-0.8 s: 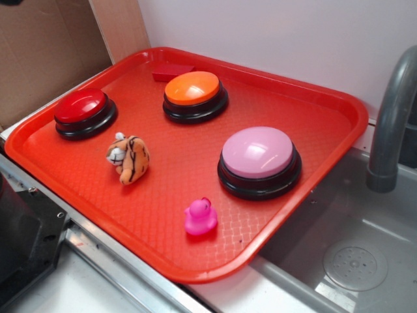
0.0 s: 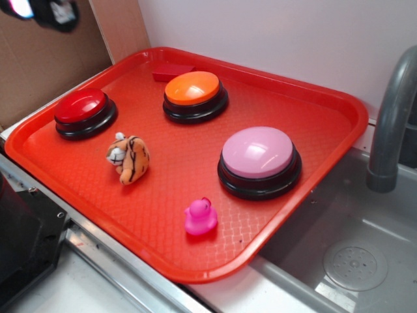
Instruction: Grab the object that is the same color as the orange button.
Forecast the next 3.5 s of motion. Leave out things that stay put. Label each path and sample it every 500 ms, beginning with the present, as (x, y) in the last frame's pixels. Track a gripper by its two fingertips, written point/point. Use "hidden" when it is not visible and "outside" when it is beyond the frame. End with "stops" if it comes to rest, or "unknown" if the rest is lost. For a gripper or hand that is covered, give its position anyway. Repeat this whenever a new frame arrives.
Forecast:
orange plush tiger: (129, 158) (129, 158) (129, 158) (129, 158) (137, 156) (147, 154) (154, 152) (158, 151)
robot's right gripper: (35, 26)/(68, 36) (102, 62)/(122, 87) (154, 81)/(142, 113) (117, 105)/(72, 134) (123, 136)/(87, 164) (151, 147)/(118, 174) (166, 150)/(144, 176) (150, 155)/(144, 176)

